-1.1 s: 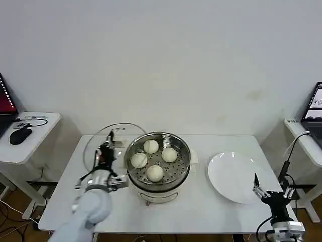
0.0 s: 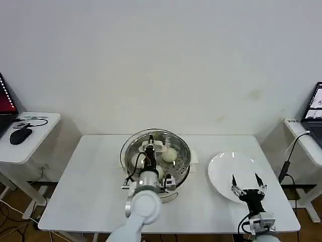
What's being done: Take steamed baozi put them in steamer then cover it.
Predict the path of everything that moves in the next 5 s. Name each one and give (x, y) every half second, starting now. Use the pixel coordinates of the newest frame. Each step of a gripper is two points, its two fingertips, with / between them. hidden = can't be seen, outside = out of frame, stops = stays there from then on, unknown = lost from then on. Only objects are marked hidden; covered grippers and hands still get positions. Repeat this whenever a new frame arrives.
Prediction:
robot's left gripper: (155, 137)/(155, 137) (160, 139)/(160, 139) (161, 140)/(161, 140) (161, 139)/(161, 139) (161, 140)/(161, 140) (159, 133)/(161, 146) (159, 135)/(161, 148) (153, 136)/(157, 150) (109, 145)/(125, 156) (66, 180)/(89, 181) (65, 204)/(87, 202)
robot's right gripper: (235, 172)/(254, 171) (233, 174)/(252, 172) (233, 176)/(252, 174) (232, 179)/(251, 177) (230, 181)/(249, 179) (228, 182)/(247, 179) (228, 184)/(246, 181) (229, 185)/(247, 182) (232, 181)/(251, 179) (230, 186)/(249, 182) (225, 197)/(243, 192)

